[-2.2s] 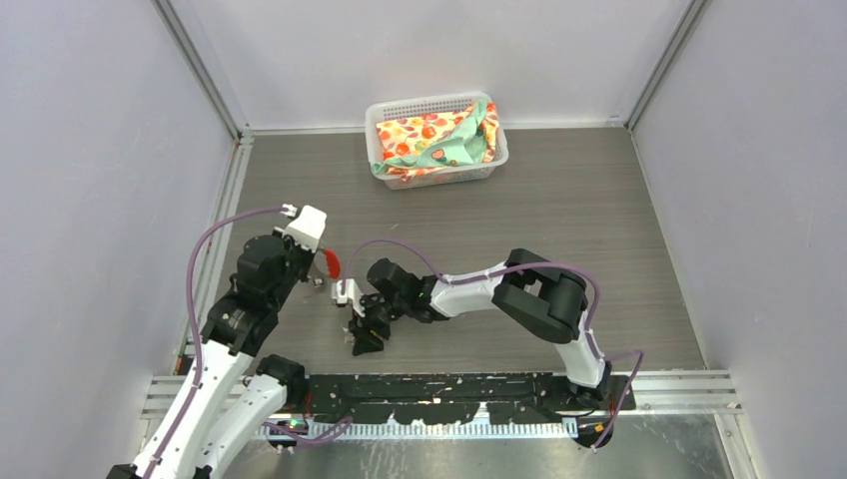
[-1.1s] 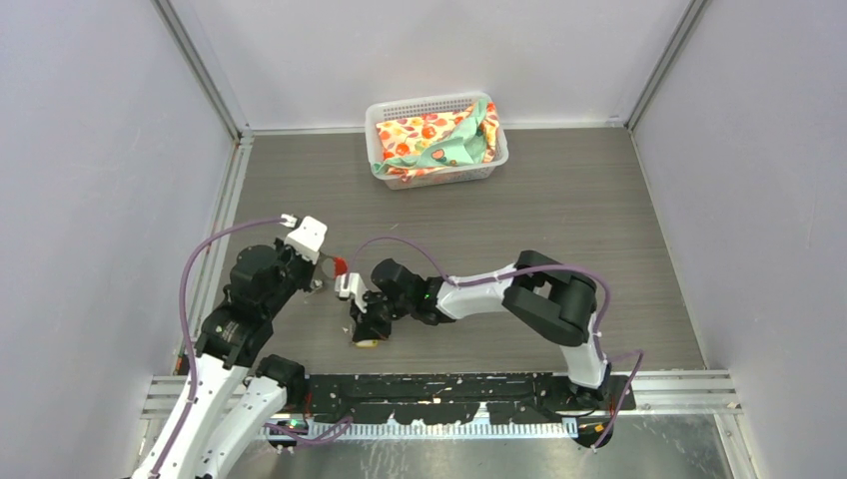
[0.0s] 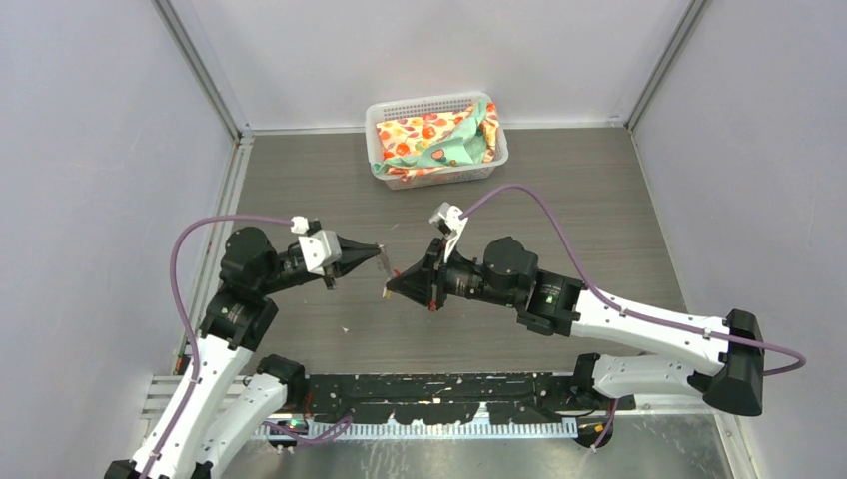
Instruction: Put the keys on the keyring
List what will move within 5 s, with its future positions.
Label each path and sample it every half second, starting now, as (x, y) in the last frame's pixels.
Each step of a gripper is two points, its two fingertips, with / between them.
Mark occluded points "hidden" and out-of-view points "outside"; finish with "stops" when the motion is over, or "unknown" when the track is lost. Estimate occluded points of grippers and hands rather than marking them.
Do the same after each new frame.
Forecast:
metal keyring with red handle: (389, 266) (392, 278) (390, 284) (389, 287) (388, 287) stops
robot's left gripper: (378, 248)/(379, 248) (378, 253)/(379, 254) (376, 260)/(377, 261) (376, 263)/(377, 264) stops
robot's right gripper: (388, 284)/(388, 284) (395, 270)/(395, 270) (392, 267)/(392, 267) (390, 266)/(390, 266) (390, 264)/(390, 264) (389, 266)/(389, 266) (387, 268)/(387, 268) (385, 270)/(385, 270) (382, 271)/(382, 271) stops

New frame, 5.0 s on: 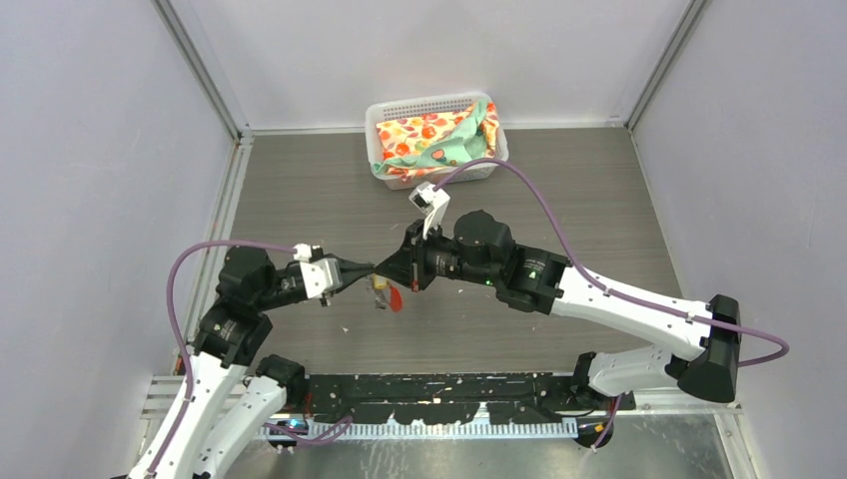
metal keyring with red handle: (388, 294) (397, 285) (408, 280) (415, 278) (412, 282) (414, 281) (411, 289) (409, 291) (408, 291) (411, 292) (421, 286)
key with yellow tag: (379, 281) (385, 274) hidden hidden (398, 262) (398, 264) (398, 270) (397, 273) (396, 275) (406, 274) (418, 266)
robot's left gripper: (376, 267)/(376, 268) (384, 257)/(384, 258) (396, 243)/(396, 243) (396, 238)/(396, 239) (396, 244)/(396, 245) (395, 249)/(395, 250) (396, 254)/(396, 255) (397, 259)/(397, 260) (397, 258)/(397, 259) (393, 248)/(394, 275) (396, 240)/(399, 262)
robot's right gripper: (377, 270)/(377, 270) (379, 262)/(379, 262) (379, 256)/(388, 247) (396, 268)/(407, 252) (428, 249)/(439, 230) (414, 266)/(416, 246) (405, 263)/(404, 249) (401, 259)/(400, 250) (399, 257)/(399, 257) (408, 257)/(408, 257) (415, 247)/(415, 247)

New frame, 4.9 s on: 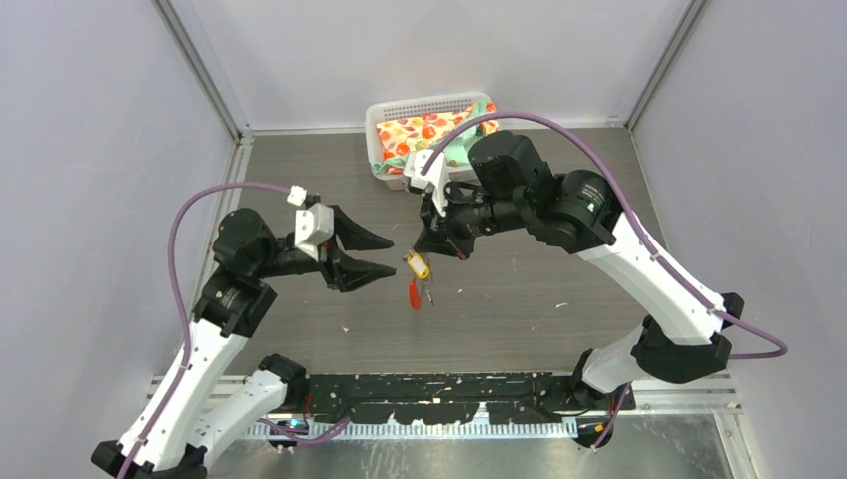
metal keyring with red handle: (421, 286) (419, 287) (411, 287) (411, 288) (409, 292) (405, 296) (398, 301) (393, 302) (394, 299) (399, 295) (404, 289)
key with yellow tag: (418, 266) (415, 269) (413, 272) (403, 267) (398, 272) (396, 281) (396, 285) (388, 288) (389, 284) (392, 277) (397, 269)
robot's left gripper: (394, 244)/(396, 267) (401, 238)/(403, 248) (401, 242)/(404, 261) (402, 249)/(405, 258) (400, 255)/(401, 255) (391, 252)/(394, 273) (399, 260)/(399, 276) (394, 265)/(394, 271) (394, 266)/(394, 272) (388, 237)/(390, 258) (393, 246)/(394, 257)
robot's right gripper: (416, 247)/(416, 247) (412, 255)/(412, 255) (409, 255)/(409, 255) (409, 257)/(409, 257) (410, 262)/(410, 262) (406, 270)/(406, 270) (394, 264)/(394, 264) (391, 267)/(391, 267) (393, 267)/(393, 267) (405, 256)/(405, 256) (406, 254)/(406, 254)

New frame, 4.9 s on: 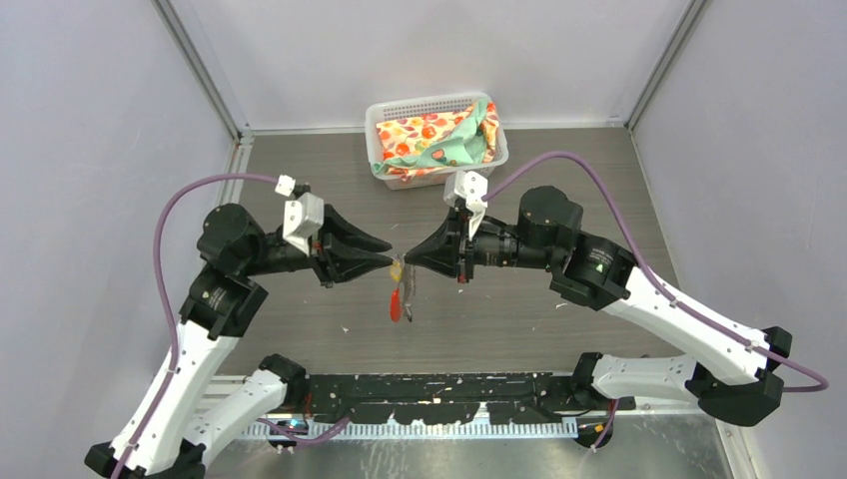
robot's left gripper: (392, 245)/(393, 256) (397, 247)/(398, 251) (398, 249)/(398, 249) (397, 246)/(399, 256) (391, 243)/(393, 272) (392, 259)/(392, 266) stops
robot's right gripper: (406, 255)/(406, 255) (409, 251)/(409, 251) (409, 251)/(409, 251) (404, 250)/(404, 250) (406, 249)/(406, 249) (397, 261)/(397, 261) (397, 261)/(397, 261) (395, 261)/(395, 261) (403, 259)/(407, 236) (400, 266)/(402, 251) (397, 266)/(399, 258)

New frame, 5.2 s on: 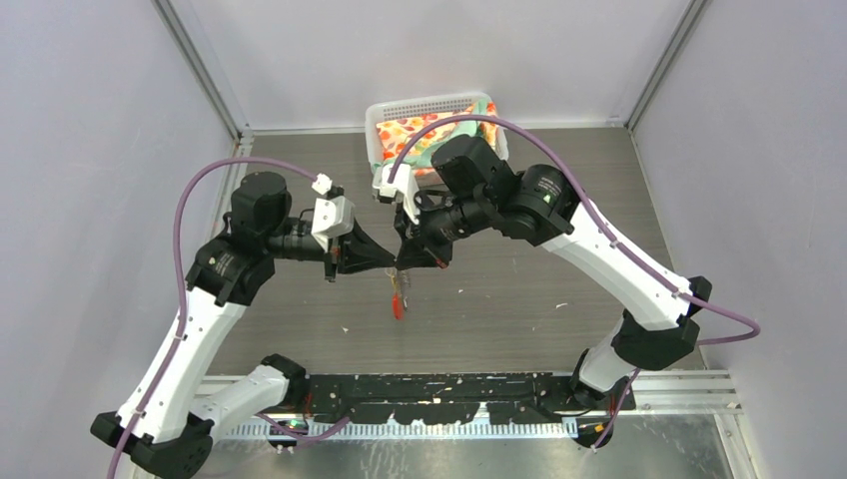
key with yellow tag: (393, 278) (400, 271) (388, 261) (388, 261) (388, 263) (389, 267) stops
robot's left gripper: (395, 261)/(395, 262) (392, 247)/(392, 262) (393, 230)/(394, 245) (393, 241)/(393, 245) (391, 248)/(391, 249) (393, 251)/(393, 253) (394, 260)/(394, 261) (398, 260)/(397, 262) (395, 243)/(395, 264) (394, 236)/(395, 248) (391, 251)/(391, 269)
robot's right gripper: (398, 263)/(398, 263) (407, 259)/(407, 259) (398, 244)/(398, 244) (395, 242)/(395, 242) (394, 251)/(396, 231) (397, 259)/(399, 242) (400, 262)/(402, 248) (398, 259)/(398, 259) (406, 260)/(406, 260) (400, 250)/(400, 250) (399, 251)/(399, 251)

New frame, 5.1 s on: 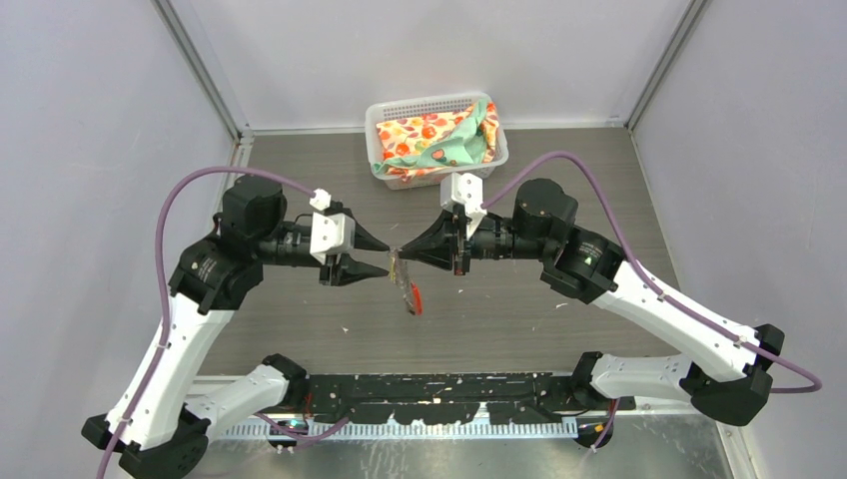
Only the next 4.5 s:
robot's left gripper: (390, 251)/(389, 271) (389, 256)/(389, 263) (393, 256)/(393, 260) (395, 256)/(395, 257) (394, 261)/(394, 262) (392, 262)/(392, 263) (394, 266)/(394, 267) (394, 272)/(393, 273) (395, 258)/(398, 286) (406, 260)/(408, 270)

